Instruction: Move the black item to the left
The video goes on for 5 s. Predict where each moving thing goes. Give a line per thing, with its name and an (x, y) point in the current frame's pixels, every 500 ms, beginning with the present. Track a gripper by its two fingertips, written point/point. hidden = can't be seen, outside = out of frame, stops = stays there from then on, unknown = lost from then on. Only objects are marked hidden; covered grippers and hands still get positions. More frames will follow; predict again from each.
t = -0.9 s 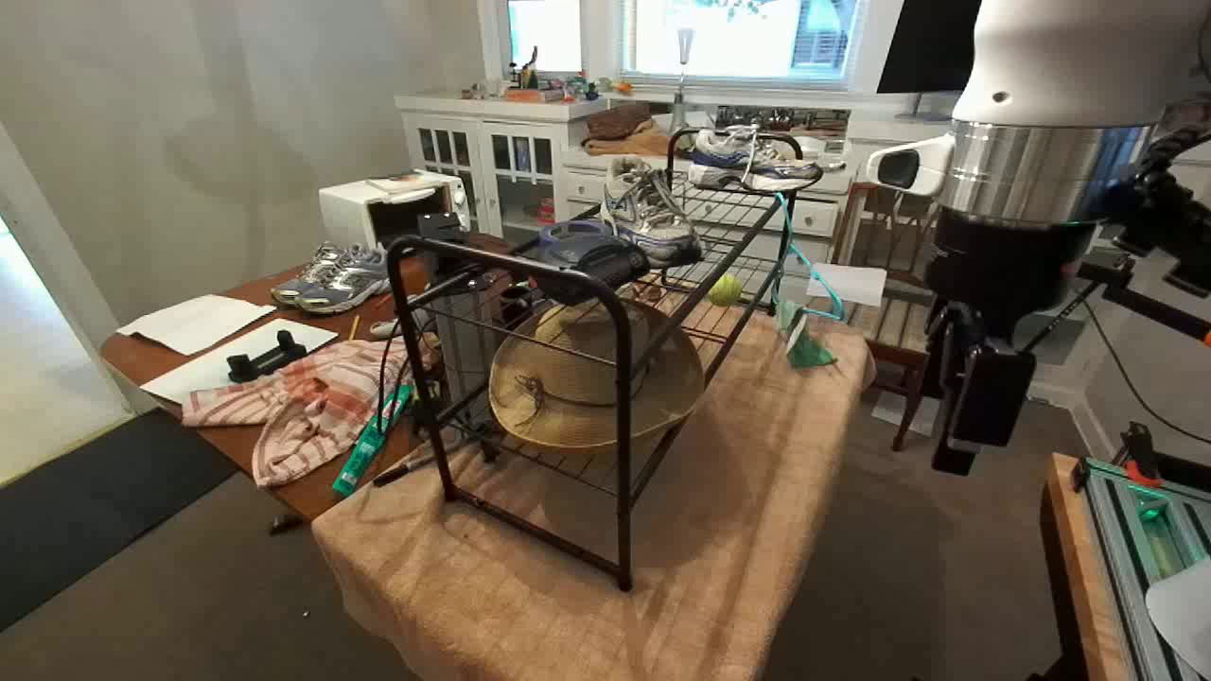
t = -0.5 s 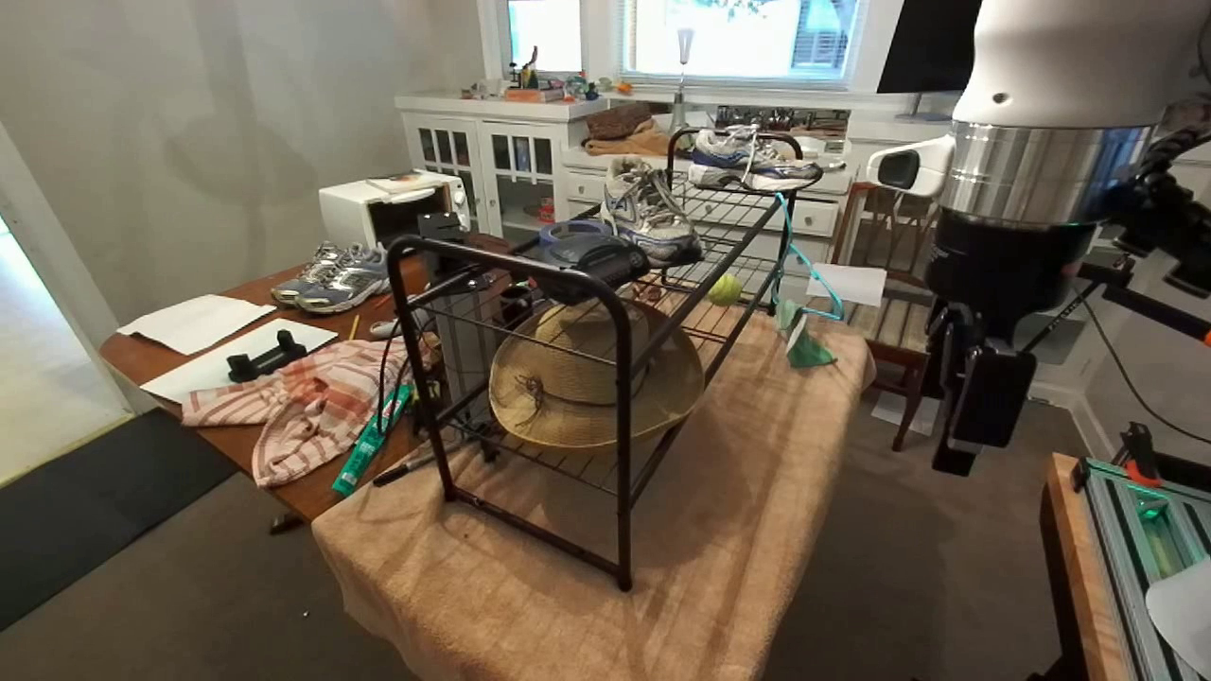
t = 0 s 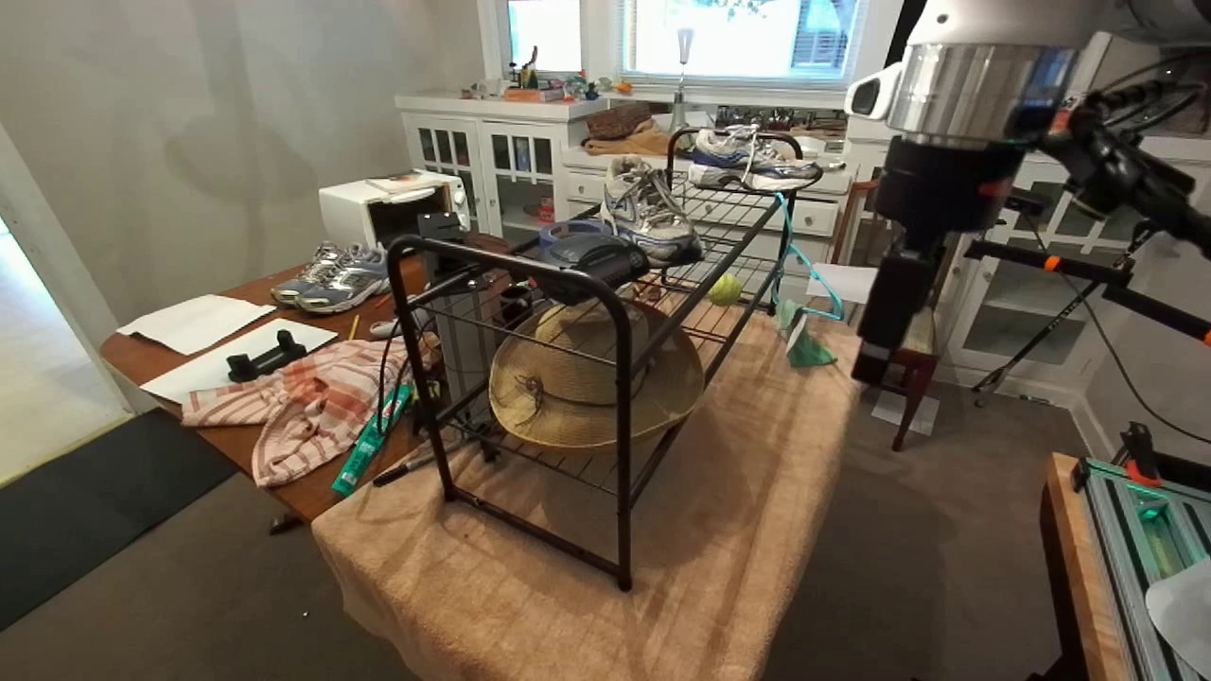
gripper: (886, 336)/(866, 381) (811, 233)/(762, 249) (752, 159)/(698, 165) (718, 137)/(677, 148) (717, 136)/(676, 147) (670, 101)/(625, 105) (621, 141)/(601, 143) (600, 185)/(599, 185) (590, 211)/(590, 211) (586, 218)/(585, 218) (590, 235)/(590, 235)

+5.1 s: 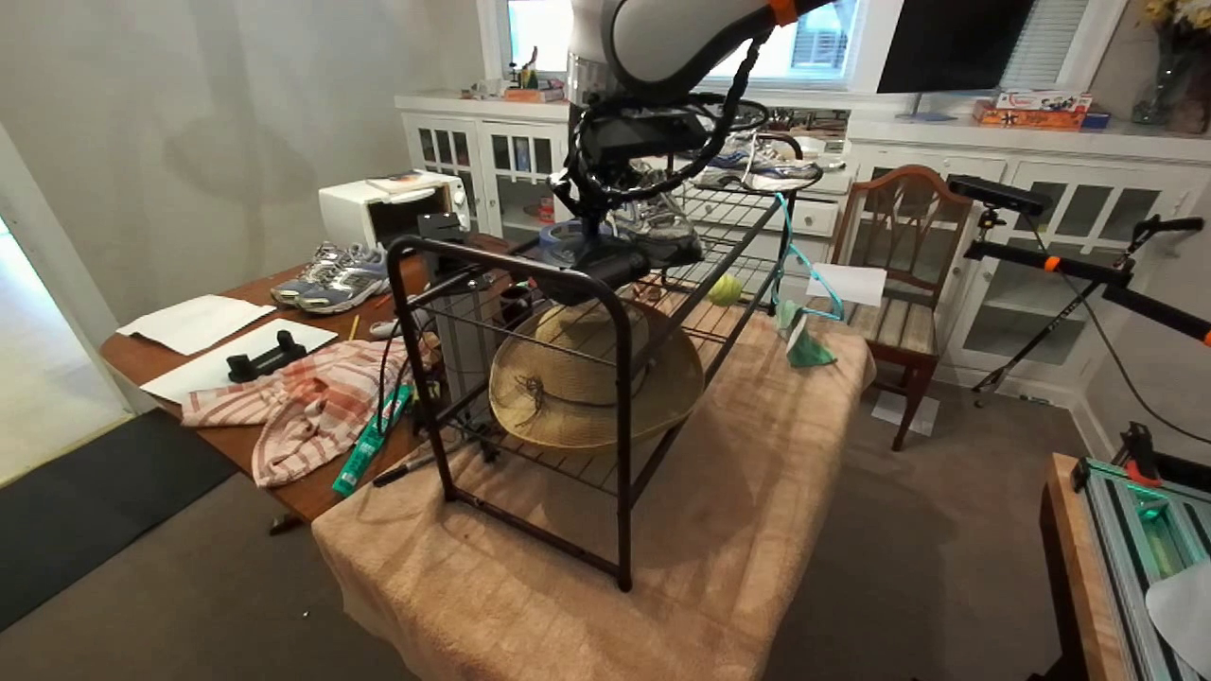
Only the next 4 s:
black digital alarm clock: (587, 269) (590, 283) (583, 295) (568, 299) (544, 303) stops
gripper: (591, 237)/(591, 237) (607, 251)/(607, 251) (617, 255)/(616, 256) (613, 263)/(612, 263) (599, 271)/(599, 272) (589, 276)/(589, 276) (598, 248)/(598, 248) (656, 136)/(631, 149) (747, 25)/(698, 44)

